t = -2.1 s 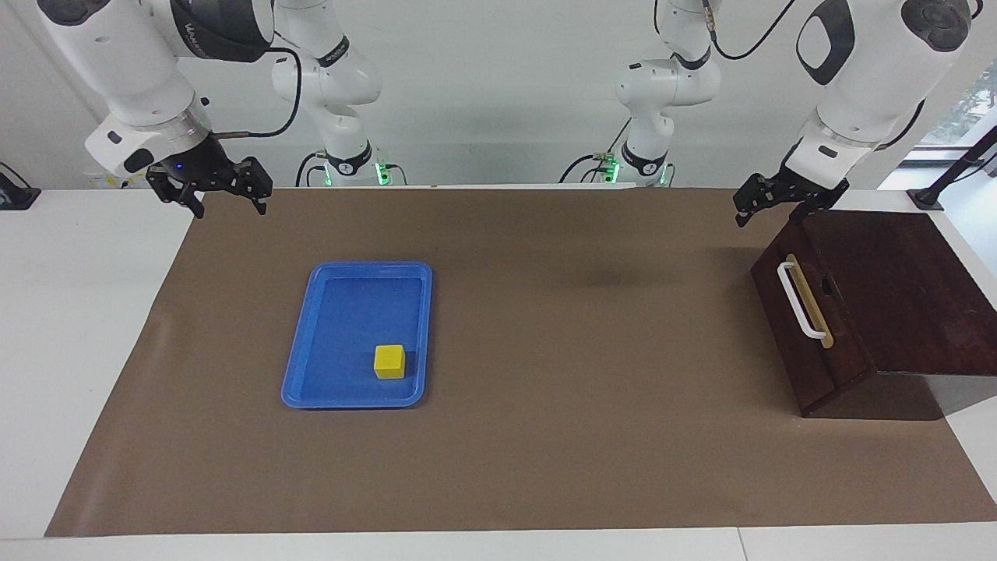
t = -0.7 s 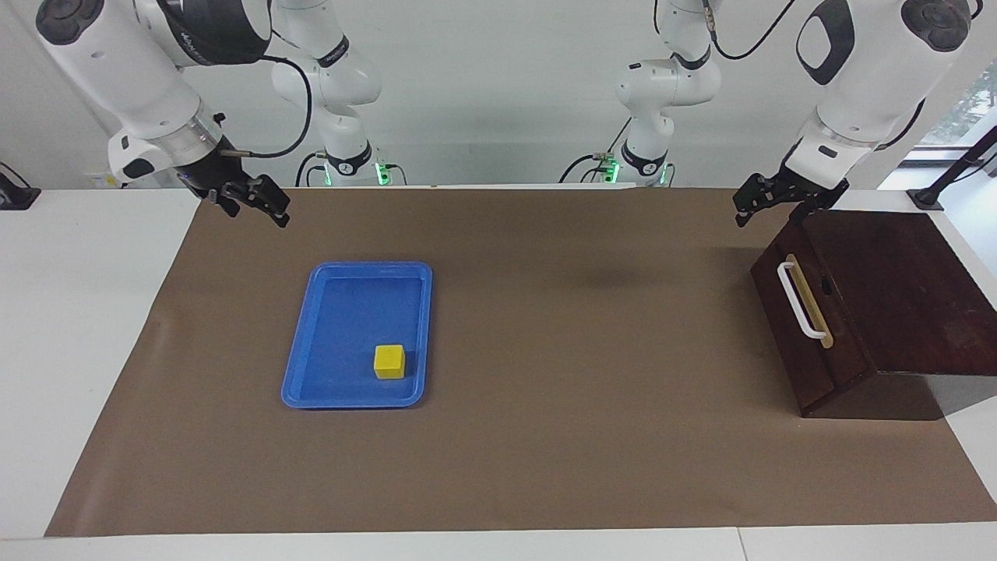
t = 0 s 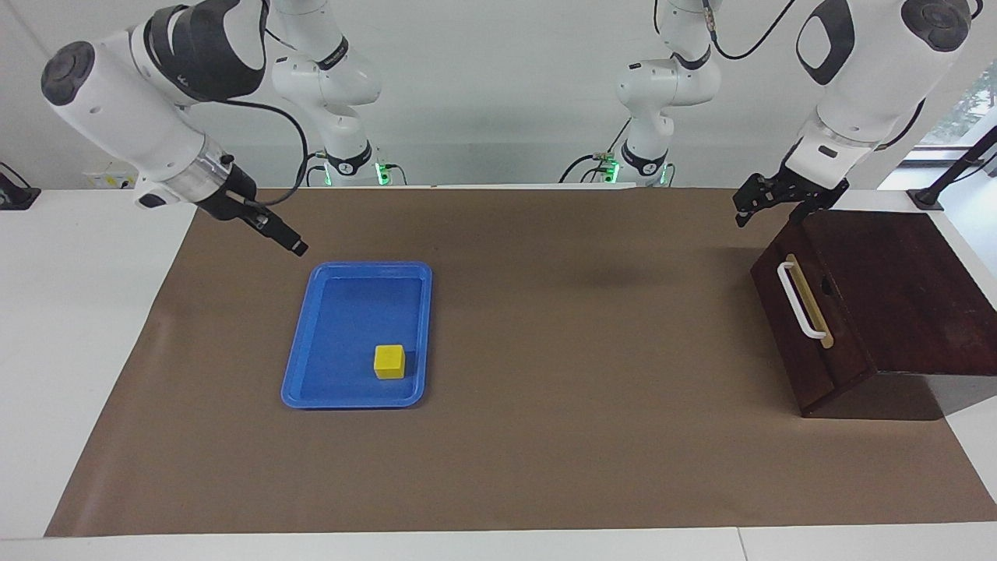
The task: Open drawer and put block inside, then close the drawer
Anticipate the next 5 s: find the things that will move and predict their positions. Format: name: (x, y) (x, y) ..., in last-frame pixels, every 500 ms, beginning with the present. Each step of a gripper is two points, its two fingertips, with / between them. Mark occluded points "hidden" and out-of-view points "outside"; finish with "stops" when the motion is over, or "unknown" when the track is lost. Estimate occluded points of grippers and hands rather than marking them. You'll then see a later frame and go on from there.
yellow block: (389, 362) (389, 362) (389, 362) (389, 362) (389, 362) (390, 362) (391, 364) (392, 357) (400, 324) (395, 298) (394, 293)
wooden drawer with white handle: (846, 305) (846, 305) (846, 305) (846, 305) (846, 305) (846, 305) (846, 305) (846, 305) (843, 305) (817, 305) (787, 305)
robot's left gripper: (744, 222)/(793, 220) (744, 222)/(793, 220) (743, 222)/(793, 220) (746, 232)/(798, 227) (758, 260)/(814, 250) (751, 312)/(805, 301) (761, 317)/(813, 306) (754, 319)/(804, 310) (743, 321)/(793, 313) (702, 321)/(751, 316) (685, 319)/(734, 316)
robot's right gripper: (322, 272)/(328, 310) (356, 301)/(355, 343) (380, 335)/(376, 377) (387, 343)/(382, 385) (386, 344)/(383, 385) (386, 345)/(383, 385) (390, 354)/(388, 378) (390, 350)/(388, 375) (398, 311)/(399, 336) (391, 281)/(393, 306) (391, 280)/(393, 305)

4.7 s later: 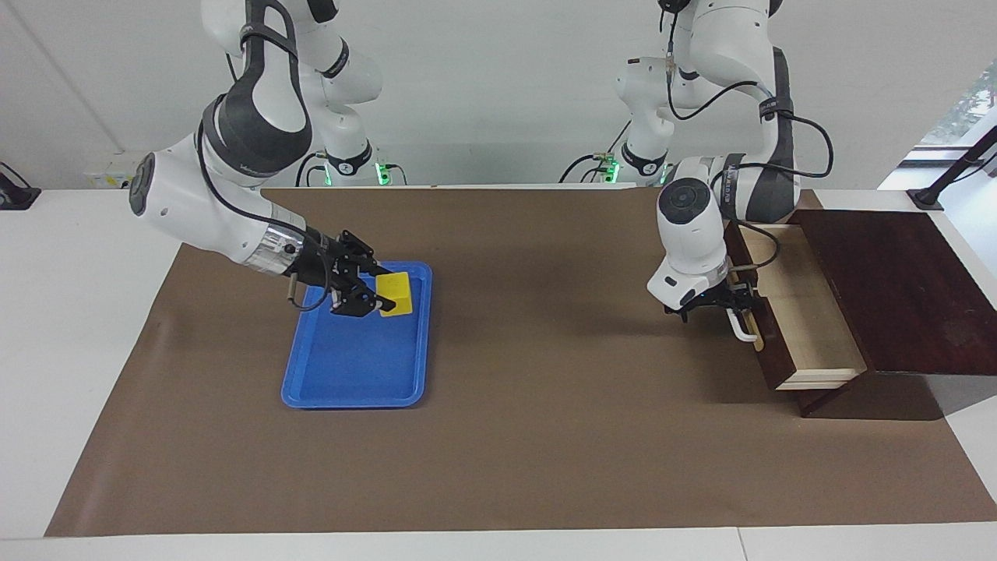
yellow block: (394, 293) (394, 293) (396, 293) (455, 286) (510, 278) (544, 274) (564, 271) stops
robot's left gripper: (689, 320)/(738, 317) (685, 316)/(734, 312) (667, 281)/(717, 271) (603, 261)/(629, 230) (604, 271)/(594, 231) (599, 278)/(585, 238) (594, 289)/(582, 248) (581, 286)/(570, 246) (578, 283)/(571, 257) stops
robot's right gripper: (391, 280)/(393, 306) (391, 280)/(393, 305) (391, 279)/(393, 305) (439, 276)/(440, 302) (522, 262)/(523, 287) (557, 256)/(560, 280) (560, 257)/(563, 282) (561, 257)/(564, 281) (560, 254)/(563, 278) (560, 253)/(563, 278) (558, 242)/(563, 282)

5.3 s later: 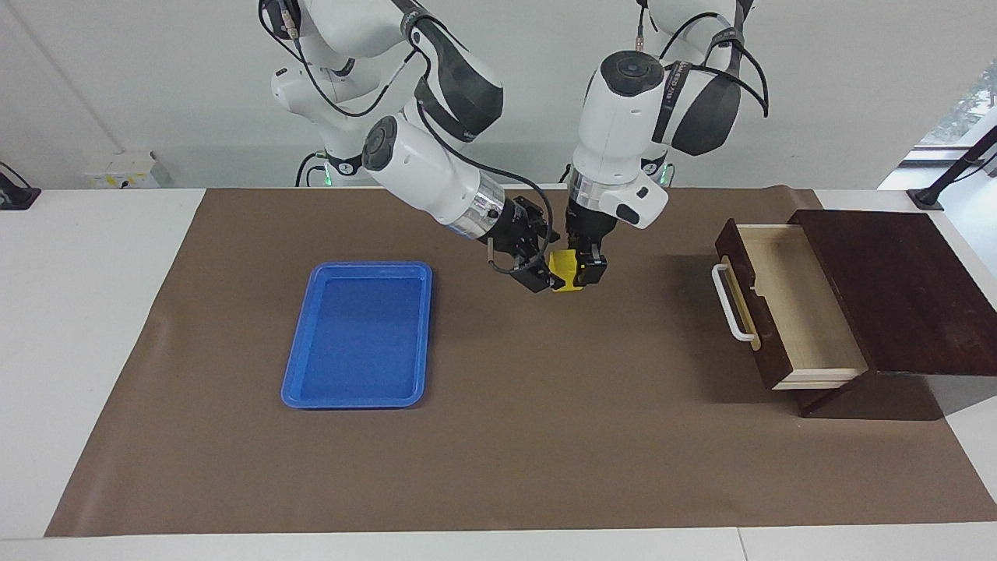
yellow block: (567, 270) (616, 277) (678, 276) (752, 274) (781, 279) (783, 283) (776, 285) stops
robot's left gripper: (583, 286)/(576, 263) (637, 294)/(626, 270) (701, 293)/(692, 268) (765, 286)/(758, 260) (806, 293)/(795, 269) (798, 298)/(789, 274) (786, 301)/(778, 278) (783, 302)/(775, 279) (779, 299)/(771, 277) (776, 299)/(767, 274) (783, 279)/(768, 240)
robot's right gripper: (552, 244)/(556, 287) (404, 280)/(396, 328) (292, 273)/(320, 300) (213, 244)/(268, 247) (212, 187)/(269, 182) (202, 218)/(258, 214) (205, 223)/(261, 218) (204, 219)/(260, 215) (202, 216)/(258, 212) stops

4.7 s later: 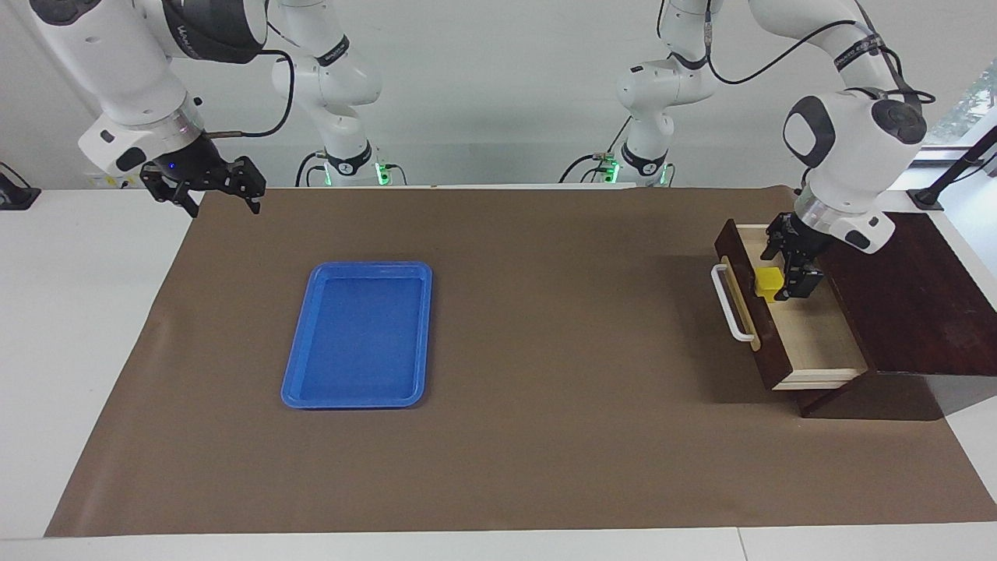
wooden drawer with white handle: (787, 305) (787, 305) (787, 305) (788, 304) (814, 305) (841, 305) stops
robot's left gripper: (782, 297)/(768, 260) (746, 279)/(735, 240) (727, 289)/(718, 251) (744, 303)/(736, 264) (770, 304)/(759, 265) (821, 301)/(805, 264) (818, 301)/(804, 263) (776, 268)/(784, 235) (756, 232)/(794, 215) (724, 227)/(768, 216) (729, 231)/(777, 223)

